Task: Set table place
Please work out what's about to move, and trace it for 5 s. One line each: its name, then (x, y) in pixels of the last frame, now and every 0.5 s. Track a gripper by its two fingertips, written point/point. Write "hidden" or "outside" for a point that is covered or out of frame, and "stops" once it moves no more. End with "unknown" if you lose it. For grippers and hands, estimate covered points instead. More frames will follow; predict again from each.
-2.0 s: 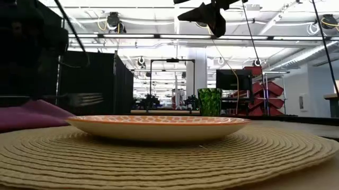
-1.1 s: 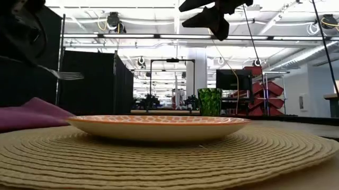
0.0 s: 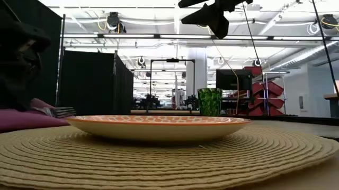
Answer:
metal fork: (40, 110) (37, 112) (33, 113) stops
left gripper: (23, 111)/(26, 109) (11, 113)/(15, 111) (3, 112)/(12, 110) (2, 96)/(14, 94) outside outside outside outside outside outside outside
right gripper: (181, 21)/(178, 5) (182, 22)/(180, 6) (181, 20)/(179, 4) (181, 21)/(179, 5) (214, 28)/(210, 15) (254, 52)/(248, 41) (284, 82)/(276, 75) (314, 113)/(305, 109) (317, 127)/(309, 124) (316, 129)/(308, 126) (313, 130)/(305, 127)

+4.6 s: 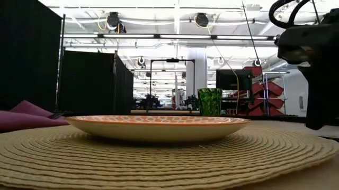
right gripper: (316, 129)/(308, 126) (312, 131)/(304, 128) (308, 132)/(300, 129) (308, 133)/(301, 131) (312, 134)/(305, 131) (306, 127)/(301, 125) (311, 120)/(307, 119) (335, 126)/(331, 123) (338, 128)/(336, 125) (338, 129)/(338, 127) outside

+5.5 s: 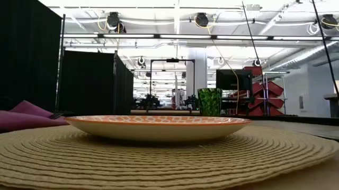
metal spoon: hidden hidden hidden hidden hidden hidden (310, 109) (317, 115) (318, 120) (317, 123) (315, 127)
right gripper: outside outside outside outside outside outside (338, 113)/(337, 111) (338, 120)/(338, 118) (338, 124)/(338, 122) (338, 127)/(338, 125) (338, 130)/(338, 128)

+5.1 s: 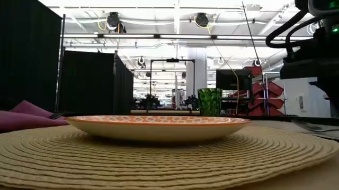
green textured glass: (210, 102) (210, 102) (210, 102) (210, 102) (210, 102) (212, 102) (212, 84) (224, 77) (235, 85) (240, 94) (240, 97)
right gripper: (338, 131)/(338, 128) (295, 90)/(287, 89) (270, 83)/(260, 83) (249, 86)/(239, 85) (229, 89)/(217, 87) (223, 99)/(219, 97) (220, 83)/(218, 81) (233, 79)/(231, 75) (247, 86)/(244, 82) (251, 96)/(246, 92) (251, 99)/(246, 96)

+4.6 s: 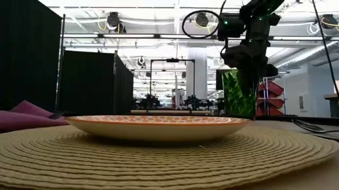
left gripper: outside outside outside outside outside outside outside (109, 10)/(105, 7) (111, 30)/(107, 23) (101, 50)/(99, 43) (90, 85)/(92, 78)
right gripper: (251, 98)/(246, 94) (251, 100)/(246, 96) (251, 101)/(243, 98) (256, 96)/(245, 95) (254, 62)/(246, 58) (252, 38)/(247, 31) outside (270, 11)/(279, 9) (283, 26)/(299, 24) (291, 37)/(305, 34) (304, 59)/(313, 54)

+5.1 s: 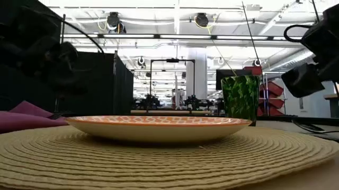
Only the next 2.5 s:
left gripper: (88, 92)/(90, 84) (95, 85)/(96, 79) (109, 58)/(105, 53) (99, 40)/(96, 34) (92, 31)/(90, 23) (91, 31)/(88, 24)
right gripper: (306, 64)/(315, 58) (308, 66)/(316, 60) (296, 61)/(309, 58) (300, 41)/(311, 38) (298, 27)/(311, 25) (295, 24)/(310, 23)

